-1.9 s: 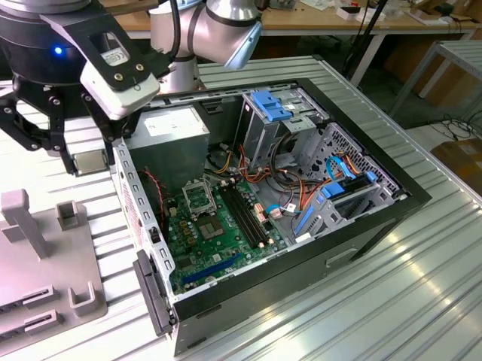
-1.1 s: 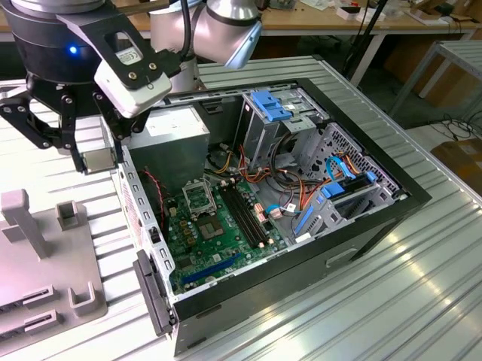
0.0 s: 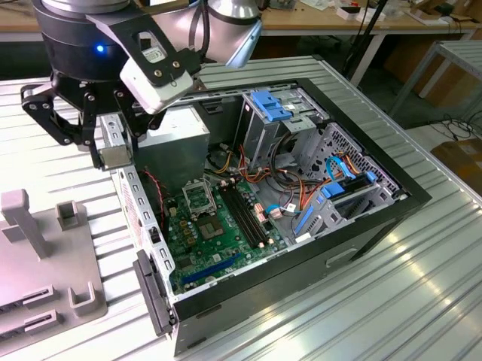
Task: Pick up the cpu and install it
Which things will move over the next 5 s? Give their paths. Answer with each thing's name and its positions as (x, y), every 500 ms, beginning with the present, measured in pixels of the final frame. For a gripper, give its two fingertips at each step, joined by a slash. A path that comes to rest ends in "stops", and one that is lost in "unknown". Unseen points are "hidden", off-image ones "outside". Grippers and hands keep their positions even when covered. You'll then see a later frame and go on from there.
square silver CPU chip: (115, 156) (122, 156) (126, 156) (129, 156) (133, 158) (141, 157) (149, 155) (157, 154) (165, 152) (168, 153) (171, 154)
gripper: (131, 155)/(99, 162) (138, 154)/(106, 160) (141, 154)/(109, 160) (143, 155)/(111, 162) (148, 157)/(116, 163) (155, 155)/(125, 162) (164, 153)/(134, 160) (172, 152)/(142, 158) (179, 151)/(150, 157) (181, 152)/(152, 158) (183, 153)/(155, 159)

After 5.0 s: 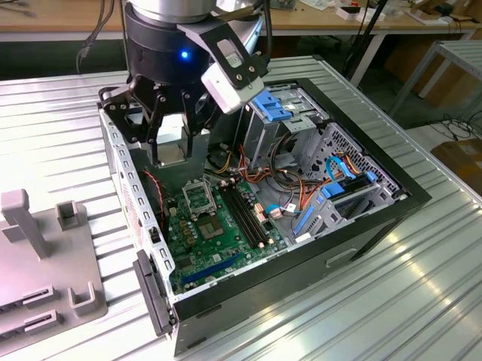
square silver CPU chip: (171, 154) (176, 154) (179, 154) (180, 154) (181, 154) (183, 154) (184, 154) (190, 155) (196, 157) (205, 156) (215, 155)
gripper: (183, 153)/(155, 159) (187, 154)/(158, 160) (191, 153)/(162, 159) (191, 153)/(163, 159) (191, 153)/(163, 159) (193, 153)/(165, 158) (195, 153)/(167, 159) (198, 156)/(170, 162) (206, 156)/(179, 162) (216, 155)/(190, 161) (226, 154)/(200, 160)

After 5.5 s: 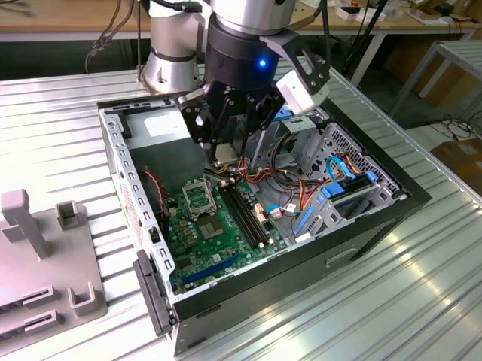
square silver CPU chip: (225, 154) (229, 154) (232, 154) (236, 153) (234, 154) (233, 156) (231, 157) (230, 158) (229, 160) stops
gripper: (236, 153)/(211, 158) (243, 152)/(218, 158) (245, 152)/(221, 157) (246, 152)/(222, 157) (245, 153)/(221, 158) (243, 154)/(218, 160) (240, 156)/(216, 161) (239, 157)/(215, 163) stops

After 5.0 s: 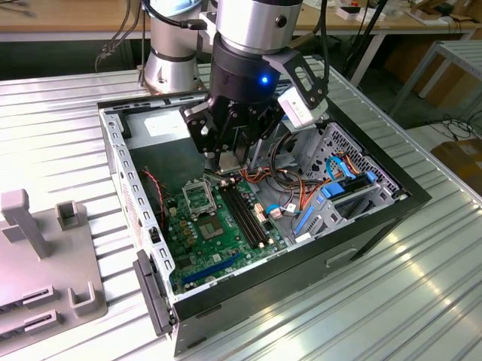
square silver CPU chip: (228, 162) (228, 164) (228, 167) (227, 173) (225, 179) (223, 183) (221, 188) (219, 192) (217, 196) (214, 200) (214, 203)
gripper: (238, 161)/(214, 167) (238, 161)/(214, 167) (237, 166)/(214, 173) (235, 171)/(212, 178) (233, 176)/(211, 183) (232, 181)/(210, 187) (230, 186)/(208, 193) (227, 190)/(206, 197) (225, 194)/(205, 201) (222, 198)/(202, 205) (221, 201)/(201, 208)

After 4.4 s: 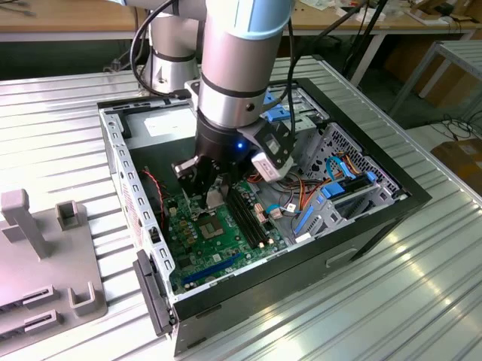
square silver CPU chip: (215, 199) (214, 203) (213, 205) (212, 207) (212, 208) (212, 211) (211, 214) (211, 215) (211, 217) stops
gripper: (223, 197)/(202, 204) (221, 201)/(201, 208) (220, 204)/(200, 211) (220, 204)/(200, 211) (220, 207)/(200, 214) (220, 209)/(200, 216) (220, 211)/(200, 218) (218, 215)/(199, 221) stops

